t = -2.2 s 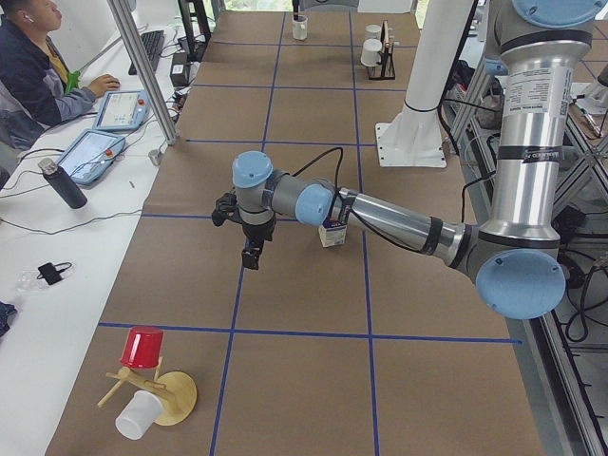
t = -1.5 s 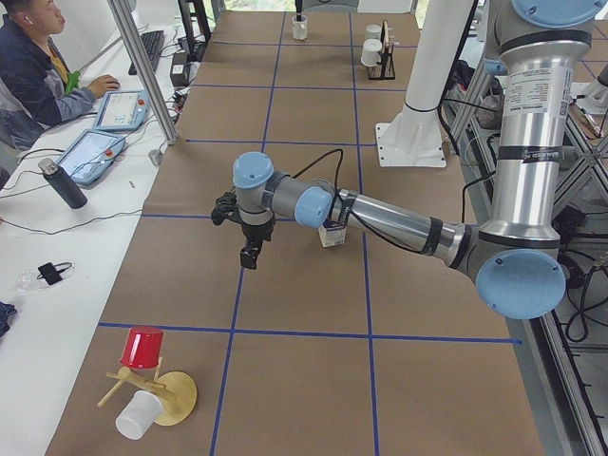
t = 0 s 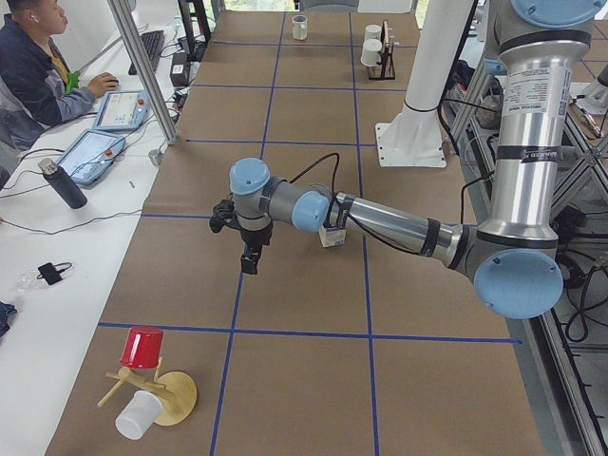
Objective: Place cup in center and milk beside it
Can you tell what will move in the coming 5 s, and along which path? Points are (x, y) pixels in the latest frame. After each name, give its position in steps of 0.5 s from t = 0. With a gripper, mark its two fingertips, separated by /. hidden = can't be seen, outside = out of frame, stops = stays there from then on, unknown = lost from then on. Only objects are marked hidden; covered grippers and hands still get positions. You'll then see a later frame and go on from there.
white cup: (299, 28) (299, 28) (299, 28) (299, 28) (299, 28) (298, 28) (292, 28) (280, 40) (278, 67) (276, 95) (274, 122)
robot's right gripper: (298, 15)/(296, 8) (295, 19)/(293, 12) (295, 21)/(294, 14) (301, 23)/(300, 17) (302, 26)/(302, 20) (302, 27)/(301, 23) (292, 24)/(292, 23) (281, 36)/(281, 36) (280, 75)/(280, 75) (283, 98)/(282, 98) (273, 114)/(273, 113)

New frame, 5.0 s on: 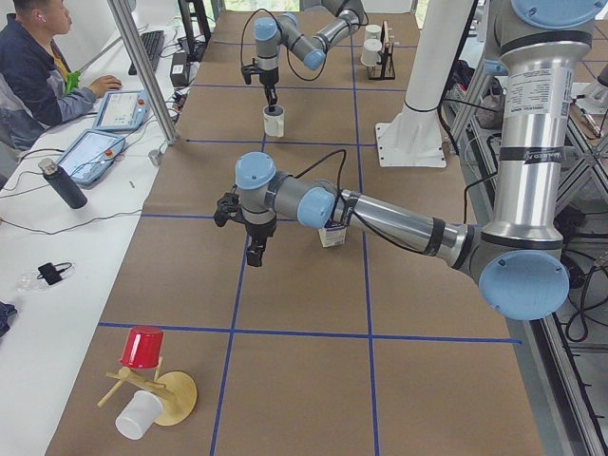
white cup: (274, 122) (272, 128) (271, 134) stops
blue and white milk carton: (333, 219) (333, 219) (333, 219) (333, 219) (333, 219) (333, 219) (333, 219) (333, 219) (333, 219) (330, 215) (325, 208)
robot's left gripper: (258, 264)/(269, 238) (258, 263)/(269, 237) (258, 263)/(269, 237) (274, 233)/(276, 206) (311, 207)/(303, 183) (336, 204)/(326, 183) (339, 211)/(331, 190) (335, 213)/(327, 192) (332, 216)/(324, 195) (330, 217)/(324, 201) (326, 209)/(321, 196)
robot's right gripper: (273, 114)/(273, 113) (271, 123)/(271, 123) (272, 126)/(269, 122) (262, 113)/(257, 104) (257, 98)/(254, 89) (259, 97)/(257, 88) (261, 94)/(259, 86) (269, 84)/(266, 76) (269, 83)/(266, 75) stops

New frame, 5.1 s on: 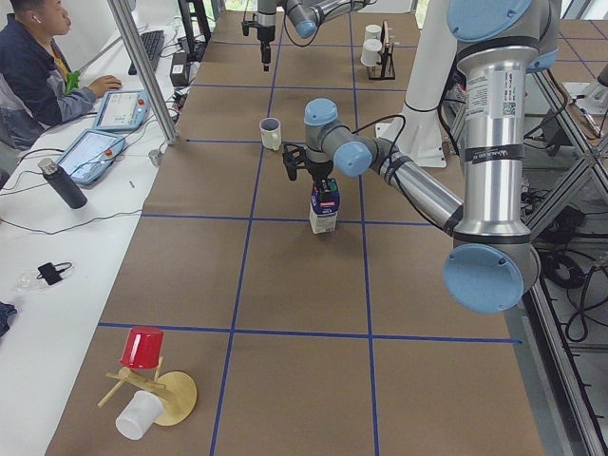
blue and white milk carton: (324, 206) (285, 181) (258, 161) (253, 151) (249, 141) stops
robot's left gripper: (321, 203)/(317, 190) (280, 174)/(279, 161) (246, 150)/(247, 139) (233, 133)/(235, 124) (238, 129)/(240, 119) (241, 130)/(244, 114) (236, 131)/(239, 112) (241, 186)/(250, 165) (269, 229)/(277, 205) (280, 248)/(289, 223) (281, 248)/(290, 223)
robot's right gripper: (268, 75)/(265, 67) (285, 48)/(284, 41) (299, 38)/(297, 29) (301, 35)/(300, 26) (301, 34)/(300, 26) (301, 35)/(300, 26) (300, 34)/(299, 26) (300, 35)/(298, 26) (299, 34)/(298, 26) (298, 29)/(298, 22) (299, 29)/(299, 21)

